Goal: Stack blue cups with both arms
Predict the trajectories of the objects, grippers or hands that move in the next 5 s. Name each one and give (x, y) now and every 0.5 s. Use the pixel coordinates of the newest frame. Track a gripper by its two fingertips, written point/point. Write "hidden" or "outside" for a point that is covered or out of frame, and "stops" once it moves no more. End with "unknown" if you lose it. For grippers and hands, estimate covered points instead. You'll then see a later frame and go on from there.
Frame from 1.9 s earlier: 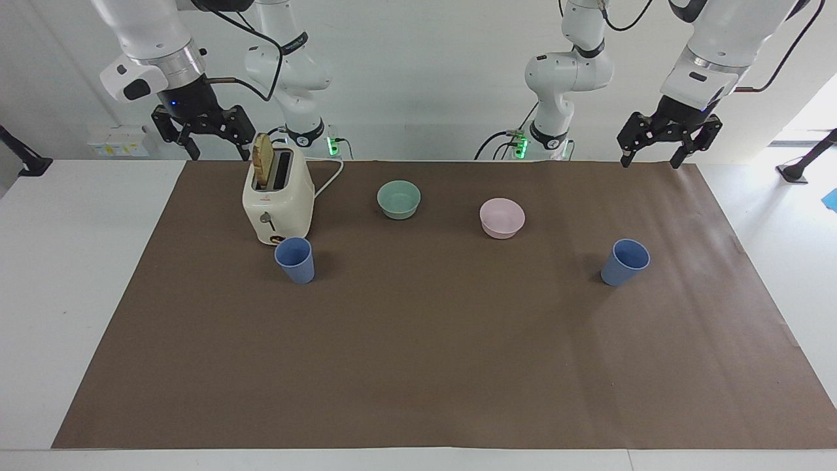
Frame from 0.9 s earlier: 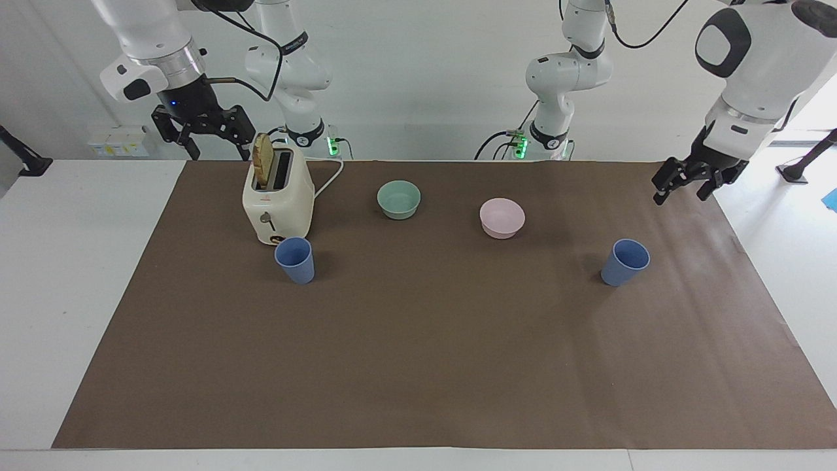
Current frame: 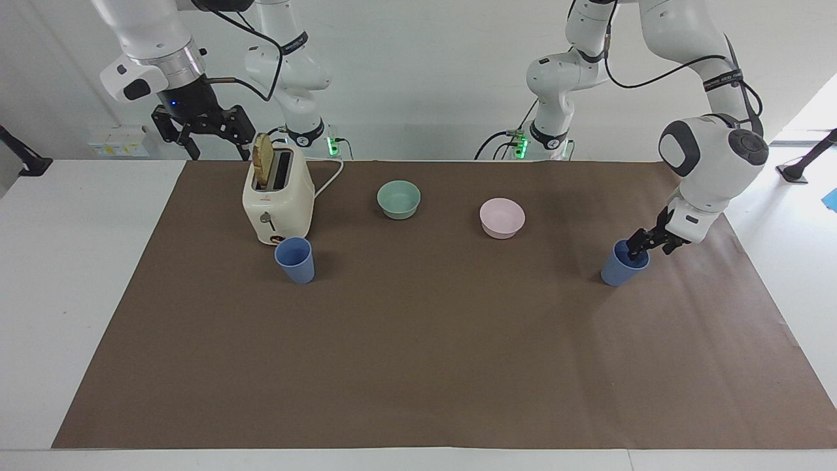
blue cup: (625, 262) (627, 264) (628, 270) (578, 269) (491, 267) (458, 272) stops
robot's left gripper: (635, 258)/(667, 252) (639, 263)/(651, 261) (653, 268)/(655, 268) (598, 266)/(601, 266) (503, 261)/(505, 261) (470, 270)/(472, 270) (466, 268)/(467, 268) (459, 271)/(477, 269) (486, 268)/(522, 262) (564, 243)/(603, 238) (607, 227)/(650, 226)
robot's right gripper: (199, 157)/(245, 158) (199, 157)/(245, 158) (199, 157)/(245, 158) (199, 157)/(245, 158) (199, 157)/(245, 158) (199, 157)/(245, 158) (199, 157)/(245, 158) (194, 157)/(241, 158) (205, 160)/(251, 160) (273, 196)/(317, 195) (287, 239)/(325, 239)

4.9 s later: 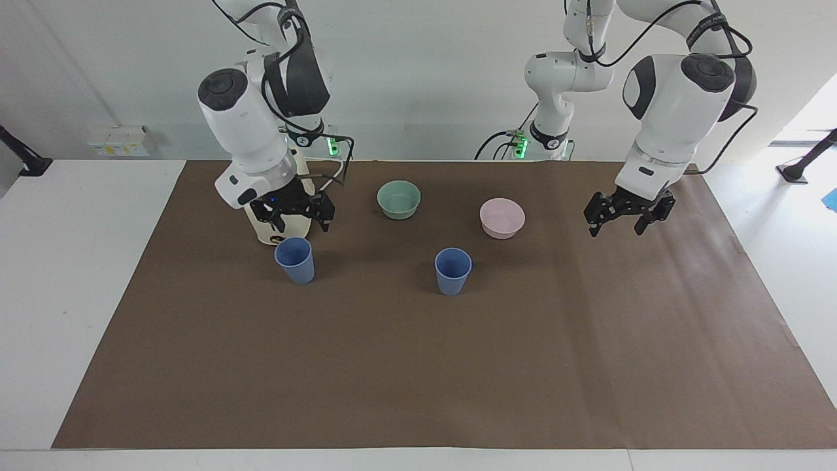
blue cup: (294, 259) (294, 259) (294, 259) (294, 259) (294, 259) (295, 259) (306, 259) (360, 242) (426, 230) (453, 227) (455, 235)
robot's left gripper: (597, 233)/(639, 231) (623, 204)/(668, 205) (636, 165)/(683, 165) (640, 151)/(689, 152) stops
robot's right gripper: (285, 231)/(325, 230) (264, 242)/(302, 242) (256, 235)/(293, 235) (252, 243)/(289, 244) (259, 255)/(293, 255) (276, 257)/(286, 257) (288, 257)/(289, 257) (343, 238)/(345, 238) (410, 226)/(412, 226) (441, 218)/(443, 218) (435, 230)/(437, 230)

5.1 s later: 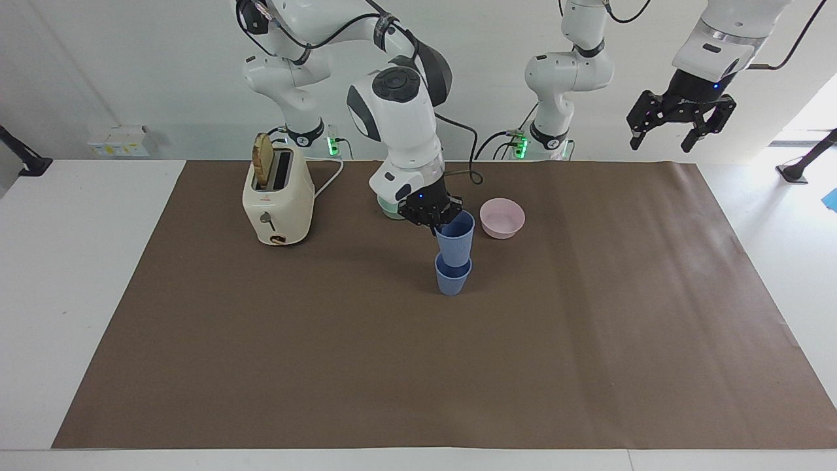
blue cup: (454, 238) (454, 249) (453, 257) (454, 266) stops
robot's right gripper: (435, 233)/(437, 233) (436, 246)/(438, 246) (434, 253)/(436, 253) (427, 256)/(443, 256) (410, 255)/(449, 255) (341, 241)/(384, 240) (265, 215)/(314, 211) (228, 195)/(277, 196) (228, 189)/(276, 189) (222, 187)/(270, 188) (219, 179)/(268, 180)

